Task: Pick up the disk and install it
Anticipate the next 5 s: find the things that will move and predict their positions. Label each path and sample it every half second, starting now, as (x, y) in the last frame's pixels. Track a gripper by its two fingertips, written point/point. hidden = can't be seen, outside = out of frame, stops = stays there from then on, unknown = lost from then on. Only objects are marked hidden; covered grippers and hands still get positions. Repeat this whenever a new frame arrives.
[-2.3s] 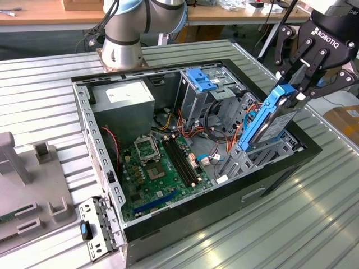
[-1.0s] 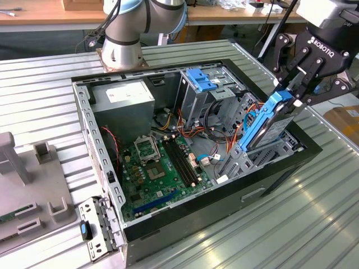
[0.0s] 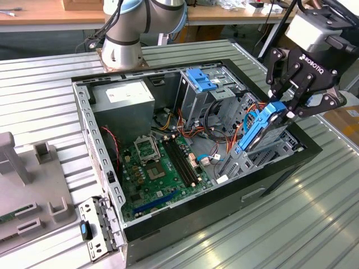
hard disk in blue caddy: (265, 130) (259, 139) (253, 147) (248, 154) stops
gripper: (270, 110)/(280, 120) (270, 110)/(280, 120) (270, 110)/(280, 120) (269, 108)/(281, 122) (269, 108)/(281, 122) (269, 108)/(281, 122) (270, 110)/(280, 121) (274, 115)/(275, 115) (275, 115)/(275, 115) (275, 118)/(275, 118) (273, 120)/(274, 121)

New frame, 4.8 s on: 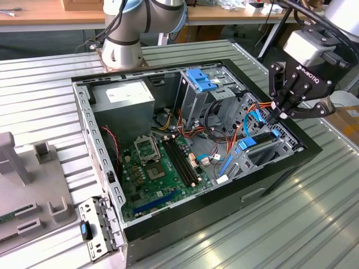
gripper: (274, 120)/(274, 120) (273, 120)/(274, 121) (269, 122)/(270, 122) (267, 125)/(267, 125) (265, 125)/(266, 125) (262, 125)/(262, 125) (260, 128)/(260, 128) (258, 129)/(259, 130) (257, 131)/(258, 131) stops

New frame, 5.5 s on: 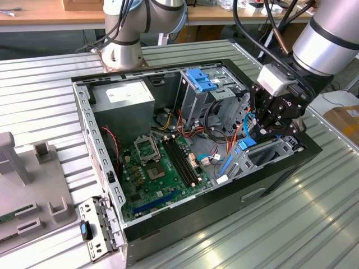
gripper: (256, 134)/(256, 134) (254, 136)/(254, 137) (254, 138)/(254, 138) (254, 138)/(254, 138) (254, 139)/(254, 139) (253, 139)/(254, 140) (253, 140)/(254, 140) (255, 137)/(256, 137) (259, 132)/(259, 132) (261, 129)/(261, 129) (261, 129)/(261, 129)

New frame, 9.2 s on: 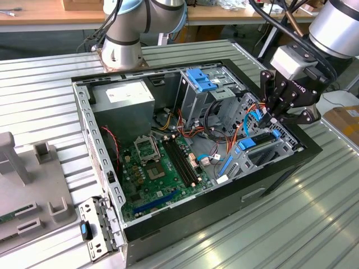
gripper: (265, 124)/(265, 124) (265, 124)/(266, 124) (266, 123)/(266, 124) (266, 123)/(266, 124) (267, 123)/(267, 123) (268, 123)/(268, 123) (268, 122)/(268, 123) (268, 122)/(269, 123) (270, 122)/(270, 122) (273, 120)/(273, 120) (272, 119)/(272, 119)

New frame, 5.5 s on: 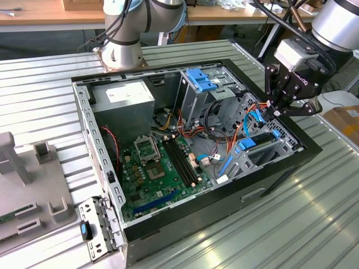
gripper: (269, 117)/(269, 117) (268, 116)/(268, 116) (268, 116)/(269, 116) (265, 112)/(271, 119) (261, 116)/(268, 125) (261, 118)/(268, 127) (261, 118)/(268, 127) (263, 114)/(271, 123) (265, 113)/(273, 122) (265, 113)/(273, 122) (262, 114)/(269, 123)

